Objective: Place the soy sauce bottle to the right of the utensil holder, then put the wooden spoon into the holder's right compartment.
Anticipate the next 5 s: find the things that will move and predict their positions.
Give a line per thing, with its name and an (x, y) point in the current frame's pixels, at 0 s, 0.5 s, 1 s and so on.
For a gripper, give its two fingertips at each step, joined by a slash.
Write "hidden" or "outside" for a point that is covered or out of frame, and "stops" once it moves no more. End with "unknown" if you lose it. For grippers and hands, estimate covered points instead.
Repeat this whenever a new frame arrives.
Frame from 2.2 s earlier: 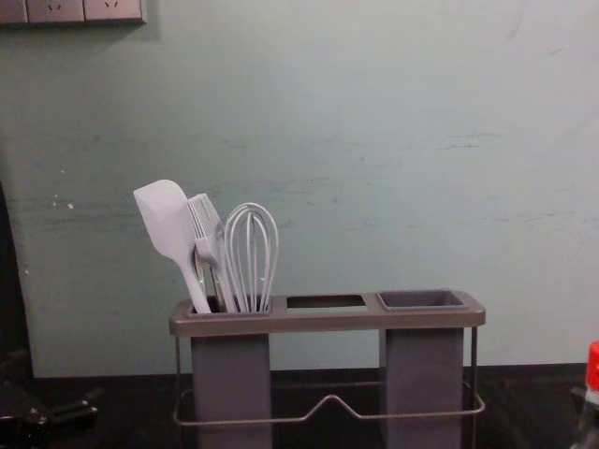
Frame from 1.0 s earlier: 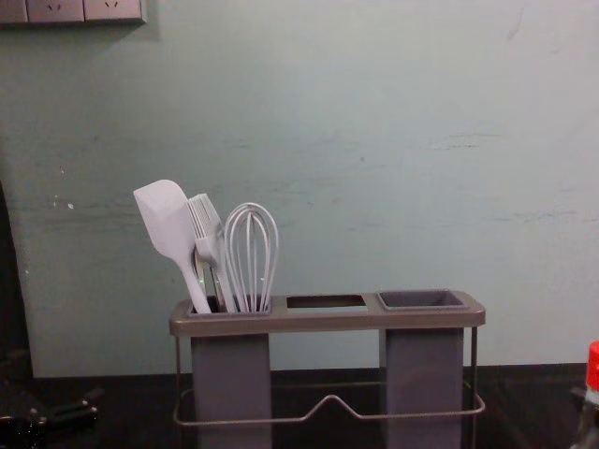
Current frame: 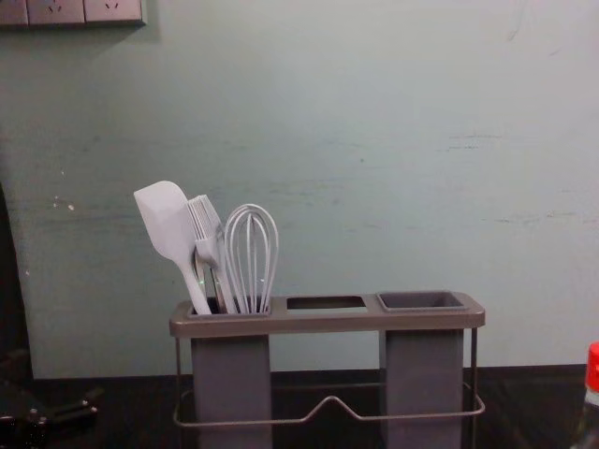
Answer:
soy sauce bottle with red cap: (597, 426) (597, 426) (597, 426) (597, 426) (597, 426) (597, 425) (597, 425) (597, 389) (587, 380) (571, 379) (546, 375)
right gripper: outside outside (578, 371)/(597, 350) (558, 376)/(597, 354) (548, 375)/(597, 354) (554, 371)/(597, 355) (565, 365)/(597, 357) (578, 310)/(597, 304) (561, 300)/(591, 293) (537, 300)/(580, 293) (512, 295)/(556, 286)

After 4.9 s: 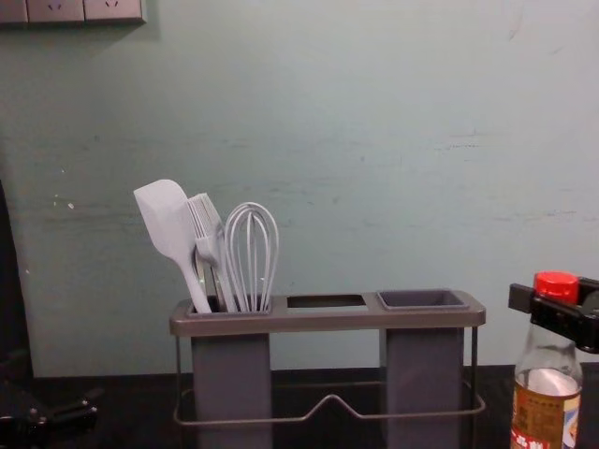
soy sauce bottle with red cap: (549, 376) (534, 372) (526, 375) (523, 377) (520, 379) stops
right gripper: (515, 297)/(559, 287) (502, 291)/(547, 283) (495, 293)/(539, 285) (497, 290)/(549, 276) (499, 287)/(558, 267) (501, 284)/(568, 257) (498, 340)/(560, 324) (496, 397)/(551, 390) (494, 442)/(545, 443) outside outside

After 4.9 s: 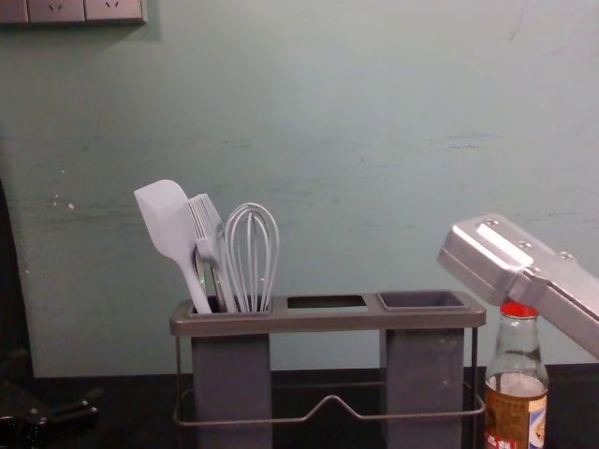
wooden spoon: hidden hidden hidden hidden hidden hidden hidden hidden (526, 393) (571, 286) (581, 237)
right gripper: outside outside outside outside outside outside outside outside (447, 377)/(526, 343) (481, 247)/(571, 212) (493, 194)/(585, 161)

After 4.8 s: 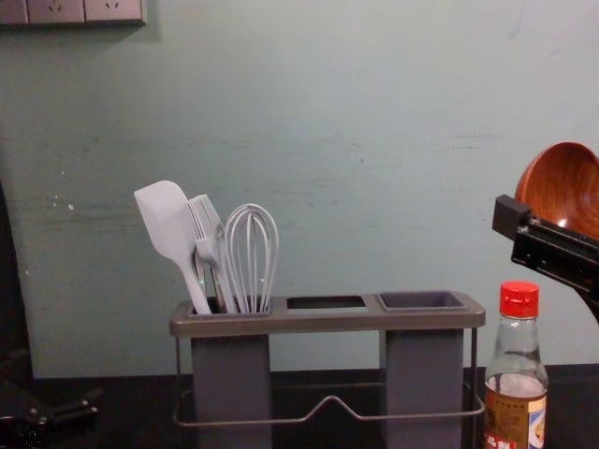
wooden spoon: (590, 253) (568, 213) (546, 173) (501, 138) (432, 124) (396, 151) (392, 203) (400, 248) (408, 282) (408, 309) (403, 309)
right gripper: (501, 214)/(593, 182) (481, 164)/(572, 129) (462, 114)/(550, 75) (425, 74)/(507, 36) (369, 63)/(441, 31) (336, 89)/(405, 59) (330, 139)/(396, 110) (338, 183)/(405, 154) (353, 162)/(427, 135) (363, 107)/(446, 81) outside

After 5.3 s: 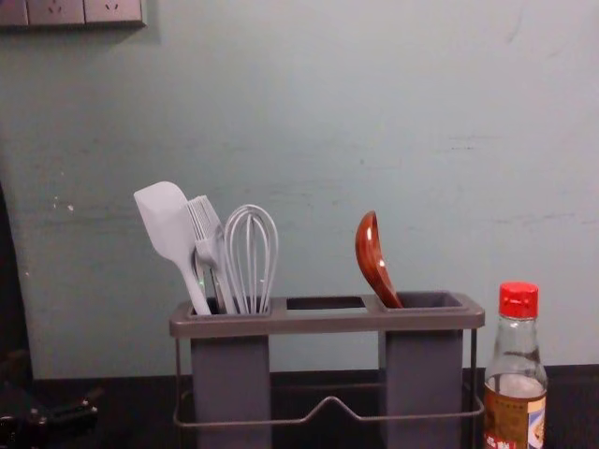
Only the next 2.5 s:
right gripper: outside outside (570, 346)/(597, 353) (549, 333)/(597, 340) stops

